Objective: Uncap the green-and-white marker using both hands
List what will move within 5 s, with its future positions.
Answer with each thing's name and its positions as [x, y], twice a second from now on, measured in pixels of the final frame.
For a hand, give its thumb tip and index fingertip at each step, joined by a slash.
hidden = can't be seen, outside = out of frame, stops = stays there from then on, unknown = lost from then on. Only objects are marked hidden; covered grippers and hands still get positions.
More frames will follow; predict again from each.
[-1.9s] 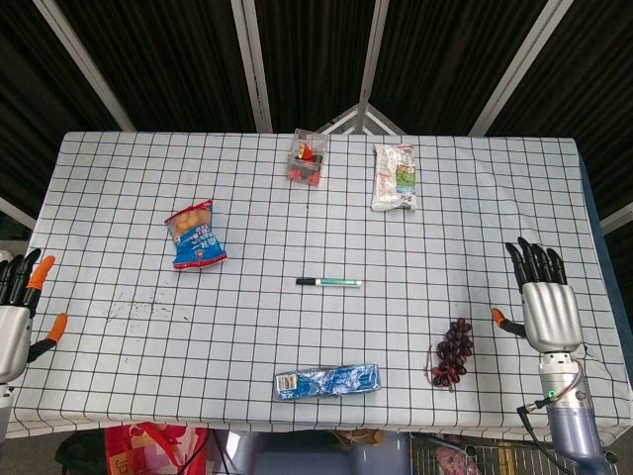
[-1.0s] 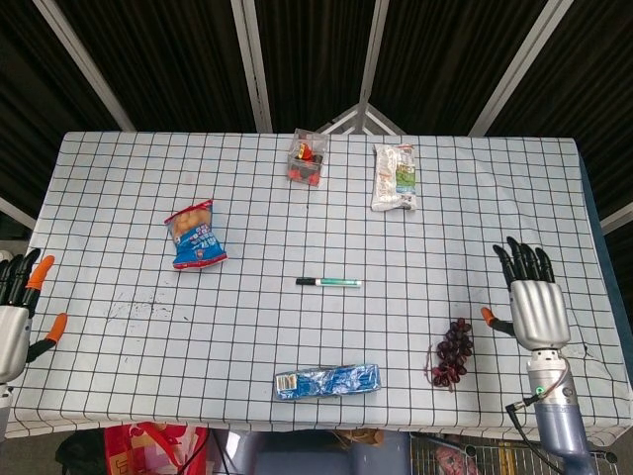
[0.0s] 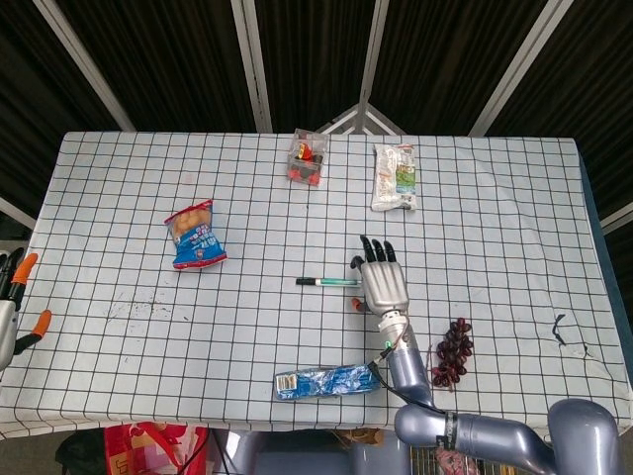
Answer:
green-and-white marker: [333, 283] [333, 283] [333, 283] [333, 281] [333, 282] [332, 281] [327, 282] [327, 285] [317, 290] [274, 303] [244, 304]
black marker cap: [306, 281] [306, 281] [306, 281] [306, 280] [306, 281] [304, 279] [299, 280] [298, 283] [286, 288] [241, 303] [211, 303]
left robot hand: [47, 312]/[35, 255] [47, 313]/[35, 257] [50, 313]/[39, 257] [53, 313]/[43, 257] [55, 313]/[46, 257] [55, 313]/[45, 257] [56, 312]/[47, 257] [73, 310]/[65, 255] [105, 308]/[103, 255] [158, 310]/[165, 263] [177, 320]/[186, 282]
right robot hand: [354, 300]/[352, 266] [347, 294]/[348, 271] [344, 291]/[346, 275] [347, 288]/[349, 276] [349, 287]/[351, 277] [347, 288]/[349, 278] [343, 290]/[345, 280] [343, 293]/[345, 283] [335, 298]/[338, 288] [294, 309]/[296, 298] [263, 312]/[266, 299]

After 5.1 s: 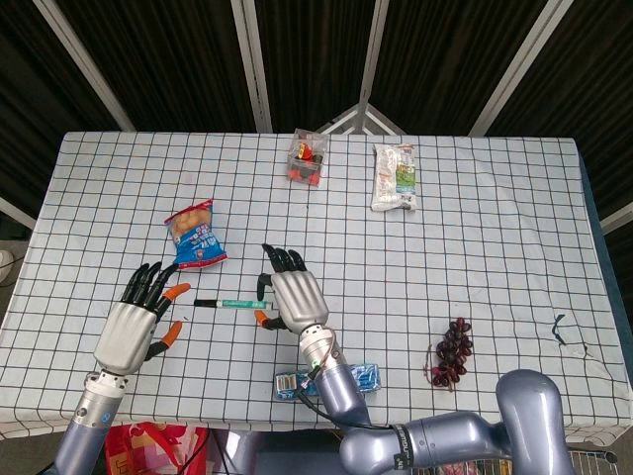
green-and-white marker: [239, 304] [248, 297] [243, 301] [244, 302] [248, 301] [251, 301] [250, 302] [249, 303] [248, 305] [257, 297] [291, 291]
black marker cap: [206, 303] [216, 296] [211, 300] [212, 301] [216, 299] [218, 300] [218, 301] [217, 302] [216, 301] [209, 301] [181, 294]
left robot hand: [179, 323]/[188, 286] [170, 320]/[177, 287] [185, 313]/[190, 287] [198, 313]/[203, 291] [211, 311]/[216, 295] [213, 309]/[216, 294] [213, 308]/[216, 296] [213, 308]/[215, 297] [211, 306]/[213, 295] [203, 307]/[205, 296] [176, 300]/[177, 289]
right robot hand: [257, 312]/[260, 299] [268, 305]/[271, 293] [264, 309]/[266, 297] [264, 310]/[267, 297] [268, 308]/[271, 296] [271, 309]/[274, 297] [270, 309]/[273, 298] [269, 310]/[272, 299] [268, 313]/[271, 302] [276, 306]/[279, 294] [306, 299]/[310, 288]

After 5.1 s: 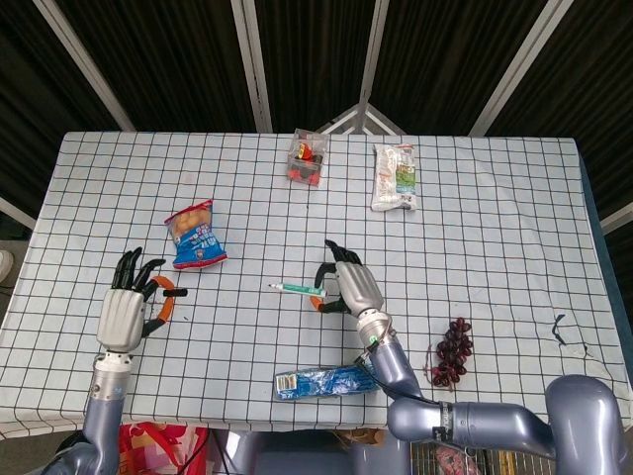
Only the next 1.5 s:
green-and-white marker: [298, 290] [299, 298] [299, 307] [299, 307]
black marker cap: [175, 293] [158, 290] stops
left robot hand: [170, 299]/[171, 288] [180, 305]/[176, 255] [86, 303]/[64, 249] [40, 310]/[9, 254]
right robot hand: [313, 298]/[316, 287] [315, 304]/[318, 293] [352, 288]/[369, 235] [440, 283]/[445, 235]

